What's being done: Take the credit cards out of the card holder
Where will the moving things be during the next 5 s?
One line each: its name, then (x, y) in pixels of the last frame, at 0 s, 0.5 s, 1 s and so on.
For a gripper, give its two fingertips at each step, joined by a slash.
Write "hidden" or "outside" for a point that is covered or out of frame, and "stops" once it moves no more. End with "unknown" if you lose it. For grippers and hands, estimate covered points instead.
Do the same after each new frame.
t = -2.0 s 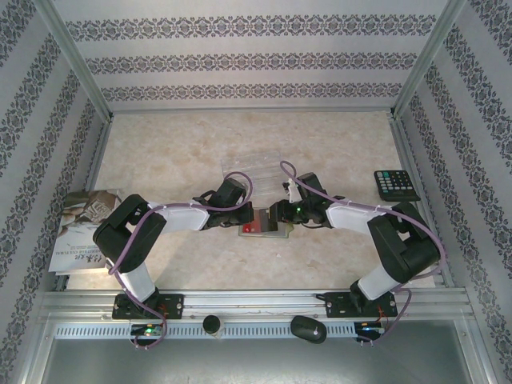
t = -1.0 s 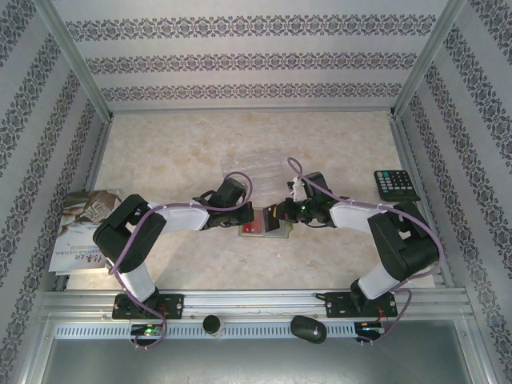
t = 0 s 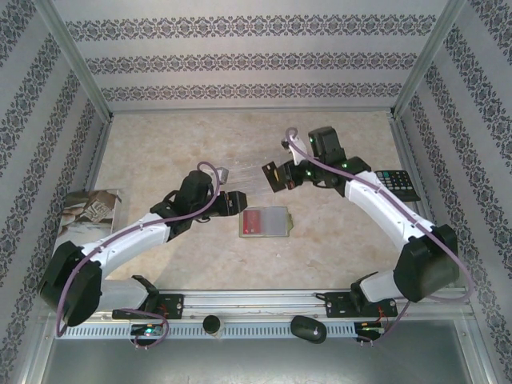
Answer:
black credit card: (274, 177) (263, 161) (249, 157) (243, 157) (242, 158) (240, 159) stops
robot's left gripper: (235, 200)/(247, 200) (204, 196)/(218, 192) (191, 185)/(204, 177) (192, 174)/(206, 166) (194, 174)/(207, 167) (195, 174)/(208, 167) (195, 174)/(208, 167) (195, 174)/(208, 167) (193, 173)/(207, 165) (191, 182)/(205, 173) (213, 212)/(229, 207)
robot's right gripper: (276, 174)/(276, 174) (261, 153)/(261, 153) (235, 152)/(235, 152) (236, 153)/(236, 153) (236, 156)/(236, 156) (233, 158)/(233, 158) (236, 161)/(236, 159) (234, 154)/(235, 146) (233, 151)/(235, 141) (239, 147)/(250, 138) (255, 213)/(265, 209)

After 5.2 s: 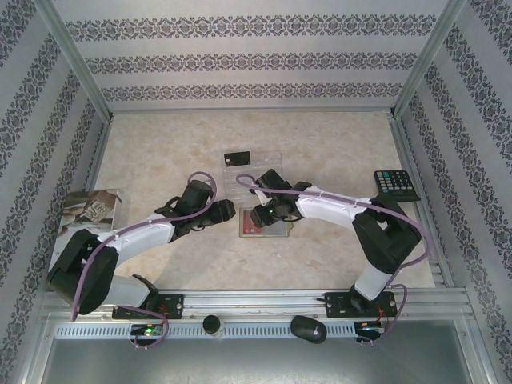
open card holder: (265, 222) (265, 222) (265, 222) (265, 222) (265, 222) (266, 221) (274, 220) (281, 219) (284, 218) (279, 219) (272, 222)
red credit card: (252, 222) (252, 222) (252, 222) (252, 222) (252, 222) (254, 221) (262, 219) (269, 216) (272, 214) (267, 217) (259, 222)
robot's left gripper: (218, 214)/(232, 210) (227, 216)/(237, 213) (232, 219)/(240, 218) (236, 220)/(243, 220) (236, 221)/(241, 220) (237, 221)/(241, 220) (237, 221)/(240, 220) (237, 221)/(243, 220) (236, 219)/(246, 218) (230, 221)/(240, 220) (231, 222)/(242, 221)
robot's right gripper: (256, 220)/(266, 215) (256, 221)/(261, 219) (262, 221)/(262, 221) (264, 220)/(264, 220) (258, 215)/(268, 211) (255, 224)/(264, 219) (262, 220)/(267, 218) (281, 215)/(291, 213) (269, 209)/(281, 205) (269, 213)/(270, 212) (256, 219)/(256, 219)

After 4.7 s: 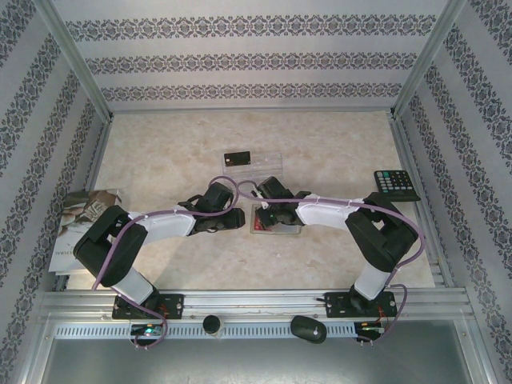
open card holder: (276, 219) (270, 223) (263, 227) (263, 228) (264, 227) (264, 227) (264, 227) (269, 227) (270, 227) stops
red credit card: (263, 219) (257, 223) (250, 227) (251, 227) (251, 226) (251, 226) (251, 226) (257, 228) (258, 229) stops
robot's left gripper: (230, 221)/(241, 220) (231, 222)/(244, 220) (231, 223)/(244, 222) (231, 224)/(242, 223) (231, 224)/(242, 223) (231, 224)/(242, 223) (232, 223)/(245, 223) (246, 228)/(259, 230) (270, 223)/(282, 225) (267, 222)/(280, 224) (239, 225)/(252, 226)
robot's right gripper: (263, 216)/(263, 216) (254, 221)/(254, 221) (253, 221)/(253, 221) (263, 216)/(271, 214) (254, 211)/(262, 208) (243, 226)/(250, 224) (264, 218)/(272, 215) (280, 220)/(288, 218) (293, 218)/(299, 217) (287, 223)/(292, 222) (269, 219)/(271, 219)

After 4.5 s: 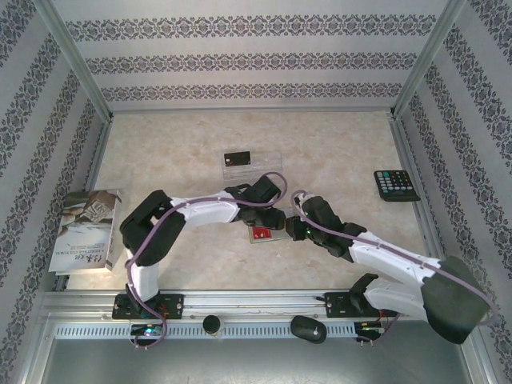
robot's left gripper: (267, 222)/(280, 224) (239, 225)/(252, 226) (242, 225)/(255, 225) stops
robot's right gripper: (287, 223)/(292, 222) (270, 219)/(271, 219) (276, 225)/(276, 225) (276, 218)/(278, 218) (268, 222)/(273, 221) (270, 221)/(275, 220) (270, 217)/(274, 216) (270, 222)/(273, 222) stops

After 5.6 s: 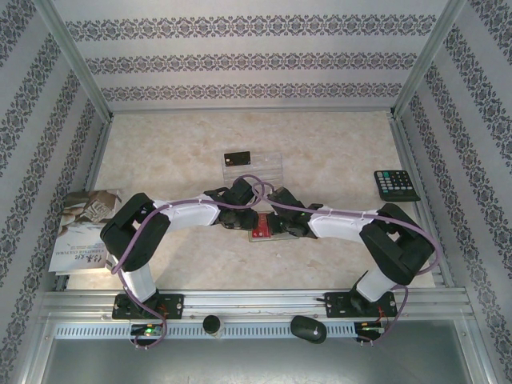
robot's right gripper: (272, 221)/(275, 221) (273, 216)/(283, 213) (272, 223)/(283, 219) (270, 223)/(281, 219) (267, 223)/(278, 219) (267, 221)/(277, 217) (272, 222)/(284, 218) (282, 218)/(292, 216) (269, 223)/(276, 221) (269, 222)/(272, 222) (268, 221)/(271, 222)

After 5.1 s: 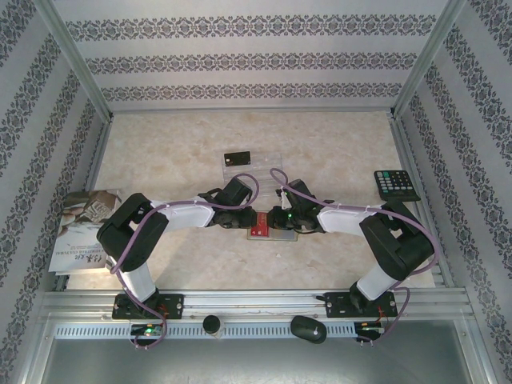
robot's right gripper: (268, 222)/(271, 222) (265, 222)/(270, 222) (268, 222)/(268, 222) (279, 221)/(279, 221) (271, 224)/(280, 222) (267, 222)/(276, 219) (268, 227)/(279, 222) (270, 228)/(281, 223) (275, 228)/(286, 223) (271, 229)/(282, 224) (270, 231)/(281, 226)

